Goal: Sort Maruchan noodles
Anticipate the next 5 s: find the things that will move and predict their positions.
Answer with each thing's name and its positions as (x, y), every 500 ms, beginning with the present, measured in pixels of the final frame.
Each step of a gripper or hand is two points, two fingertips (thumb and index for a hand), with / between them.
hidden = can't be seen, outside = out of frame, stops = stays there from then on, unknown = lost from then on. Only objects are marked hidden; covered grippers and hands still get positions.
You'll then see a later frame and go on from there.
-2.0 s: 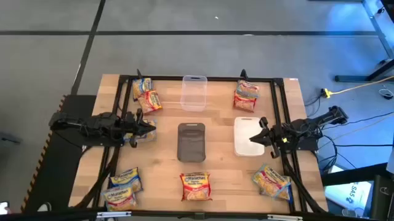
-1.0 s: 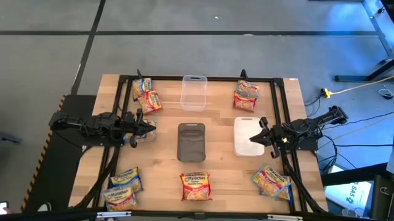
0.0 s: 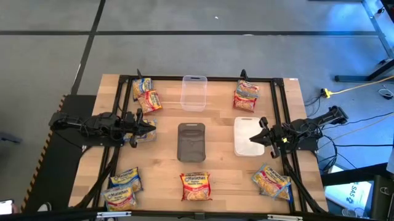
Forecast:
smartphone: (4, 211) (27, 203) (30, 201) (26, 201) stops
hand on the right: outside (35, 205)/(41, 196) (29, 205)/(42, 197) (26, 207)/(38, 197) (25, 206)/(37, 197) (22, 207)/(34, 198) (24, 205)/(36, 198) (25, 205)/(36, 199) (26, 206)/(36, 199) stops
robot's left gripper: (156, 129)/(156, 129) (156, 124)/(156, 124) (154, 121)/(154, 121) (171, 142)/(171, 142) (173, 166)/(173, 166) (170, 184)/(170, 184) (169, 192)/(169, 192) (177, 194)/(177, 195) (188, 193)/(188, 193) stops
robot's right gripper: (250, 141)/(250, 141) (252, 139)/(252, 139) (249, 131)/(249, 131) (235, 143)/(235, 143) (222, 163)/(222, 163) (215, 181)/(215, 181) (211, 187)/(211, 185) (209, 189)/(212, 183) (203, 189)/(206, 182) (200, 189)/(201, 183) (199, 188)/(200, 183)

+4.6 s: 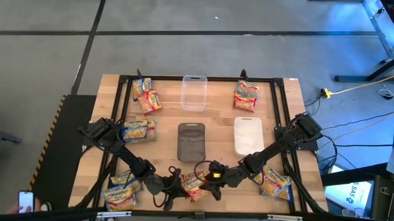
red Maruchan noodle packet: (195, 184) (197, 184) (198, 184) (200, 180) (205, 168) (205, 158) (202, 154) (200, 152) (195, 141) (192, 130) (192, 129)
robot's left gripper: (191, 194)/(191, 194) (191, 193)/(191, 193) (186, 200)/(186, 200) (186, 194)/(186, 194) (198, 165)/(198, 171) (202, 151)/(201, 163) (203, 144)/(202, 155) (201, 150)/(200, 156) (194, 144)/(194, 148) (187, 128)/(188, 132) (188, 126)/(188, 131)
robot's right gripper: (199, 189)/(200, 184) (199, 188)/(200, 183) (200, 189)/(200, 185) (208, 181)/(208, 177) (214, 171)/(214, 167) (210, 158)/(211, 154) (209, 156)/(209, 151) (204, 154)/(205, 149) (215, 154)/(215, 144) (225, 148)/(228, 139) (228, 147)/(231, 139)

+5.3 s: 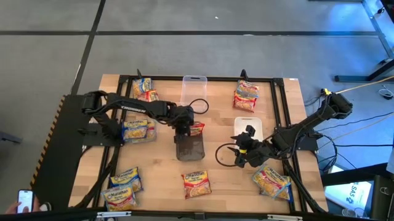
robot's left gripper: (186, 128)/(187, 132) (186, 126)/(187, 132) (185, 118)/(187, 124) (185, 118)/(186, 125) (183, 134)/(184, 142) (176, 164)/(176, 173) (177, 184)/(177, 192) (181, 185)/(183, 193) (187, 183)/(188, 190) (188, 183)/(189, 190) (191, 184)/(192, 192)
robot's right gripper: (227, 147)/(231, 139) (227, 147)/(230, 139) (227, 148)/(230, 140) (227, 149)/(230, 140) (219, 167)/(220, 159) (212, 181)/(213, 174) (210, 186)/(213, 180) (207, 189)/(212, 182) (202, 185)/(207, 179) (200, 189)/(204, 182) (197, 191)/(199, 184)

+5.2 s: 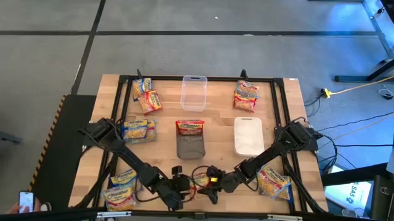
red Maruchan noodle packet: (199, 184) (196, 187) (192, 189) (190, 189) (189, 188) (188, 182) (189, 170) (185, 169) (176, 180) stops
robot's left gripper: (189, 185)/(189, 193) (180, 183)/(180, 192) (183, 184)/(182, 193) (185, 176)/(186, 192) (188, 179)/(189, 192) (186, 180)/(186, 187) (183, 166)/(182, 173) (188, 149)/(188, 155) (175, 164)/(175, 170) (162, 180)/(162, 186) (164, 180)/(164, 186)
robot's right gripper: (197, 191)/(198, 186) (196, 192)/(197, 188) (193, 196)/(193, 191) (192, 195)/(192, 190) (188, 193)/(188, 189) (188, 193)/(186, 183) (204, 187)/(203, 175) (216, 176)/(217, 164) (212, 177)/(213, 165) (201, 186)/(203, 175) (190, 185)/(194, 177)

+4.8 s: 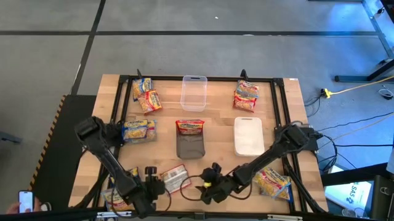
red Maruchan noodle packet: (175, 180) (178, 179) (179, 182) (180, 187) (179, 188) (178, 187) (177, 187) (180, 192) (189, 192) (190, 197) (188, 195)
smartphone: (26, 203) (26, 203) (26, 203) (26, 203) (26, 202) (26, 202) (26, 202) (28, 201) (31, 198) stops
hand on the left: (20, 204)/(15, 204) (22, 204)/(16, 204) (20, 204)/(16, 204) (19, 204)/(15, 204) (20, 204)/(16, 204) (21, 203)/(16, 203) (24, 203)/(16, 203) (19, 202)/(16, 201) (18, 200)/(17, 195) outside outside
robot's left gripper: (161, 183)/(161, 189) (169, 178)/(168, 185) (174, 181)/(173, 187) (175, 187)/(174, 193) (175, 188)/(173, 193) (177, 186)/(176, 192) (171, 190)/(170, 197) (166, 193)/(165, 201) (171, 187)/(172, 196) (177, 188)/(177, 198) (174, 192)/(174, 201)
robot's right gripper: (194, 186)/(198, 177) (187, 185)/(192, 178) (185, 189)/(190, 182) (186, 196)/(189, 188) (184, 197)/(186, 190) (180, 195)/(183, 189) (181, 194)/(182, 191) (184, 198)/(184, 195) (196, 197)/(196, 194) (193, 199)/(193, 195) (192, 196)/(192, 191)

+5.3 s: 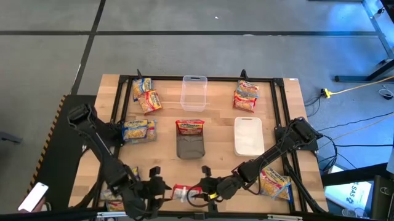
red Maruchan noodle packet: (187, 193) (185, 192) (184, 189) (183, 178) (189, 166) (193, 156) (191, 157) (188, 162) (189, 167) (189, 171) (187, 174)
smartphone: (33, 197) (22, 201) (22, 201) (18, 203) (14, 205) stops
hand on the right: (24, 210)/(44, 198) (21, 205)/(34, 199) (18, 205)/(33, 200) (13, 207)/(29, 202) (8, 210)/(25, 204) stops
robot's left gripper: (172, 190)/(171, 199) (176, 190)/(176, 200) (176, 190)/(176, 195) (178, 175)/(178, 180) (184, 159)/(185, 163) (187, 149)/(187, 153) (186, 150)/(187, 153) (185, 155)/(185, 158) (185, 157)/(185, 160) (179, 167)/(179, 169) (177, 171)/(177, 173)
robot's right gripper: (190, 196)/(190, 192) (187, 195)/(187, 190) (190, 194)/(189, 186) (206, 188)/(208, 177) (208, 183)/(212, 175) (202, 168)/(204, 165) (195, 163)/(196, 162) (191, 162)/(193, 162) (191, 164)/(192, 164) (192, 171)/(192, 171) (192, 174)/(192, 173)

